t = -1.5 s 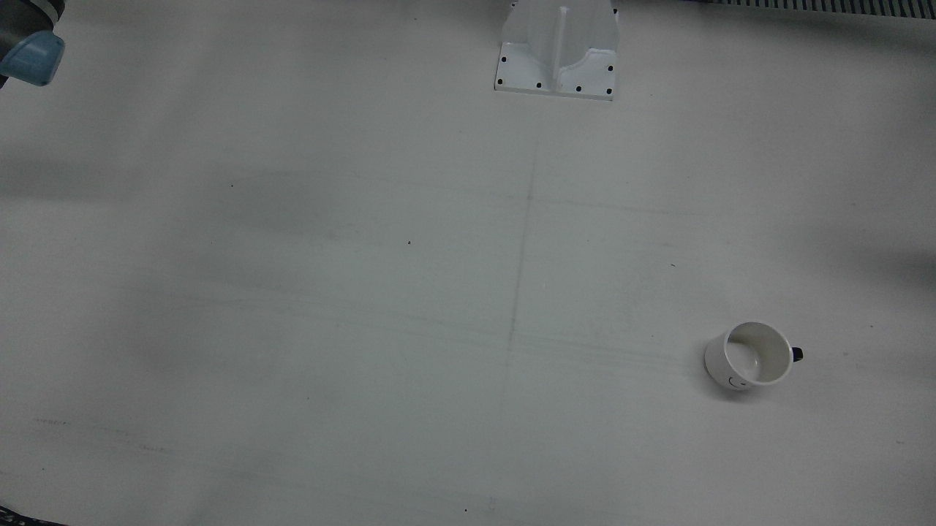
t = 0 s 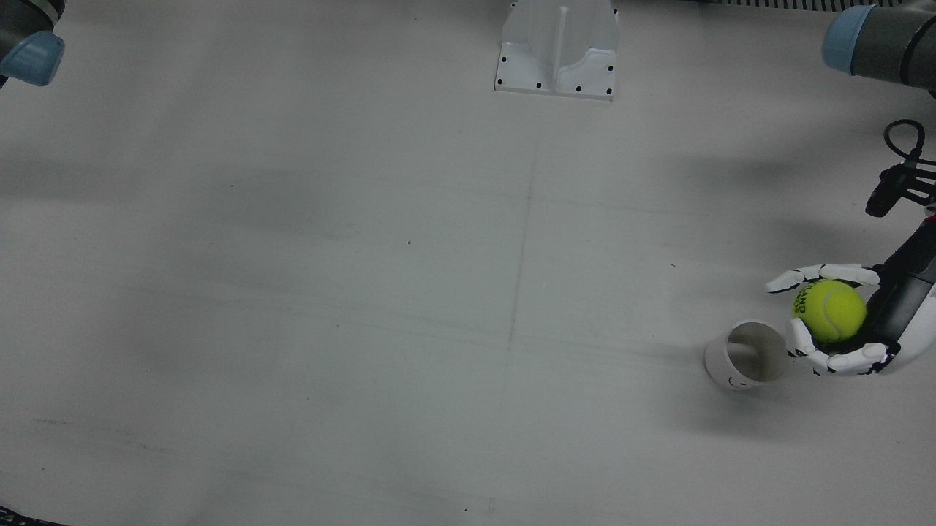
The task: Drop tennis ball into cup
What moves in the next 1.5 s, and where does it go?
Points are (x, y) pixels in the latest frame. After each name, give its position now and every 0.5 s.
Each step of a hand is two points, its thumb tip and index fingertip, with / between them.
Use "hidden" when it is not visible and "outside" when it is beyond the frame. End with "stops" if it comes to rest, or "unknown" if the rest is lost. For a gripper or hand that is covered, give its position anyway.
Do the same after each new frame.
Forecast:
yellow tennis ball: (829, 311) (826, 309) (818, 312) (807, 319)
five-fingered robot hand: (769, 288)/(794, 321) (767, 285)/(774, 352) (768, 288)/(776, 387) (771, 297)/(804, 419)

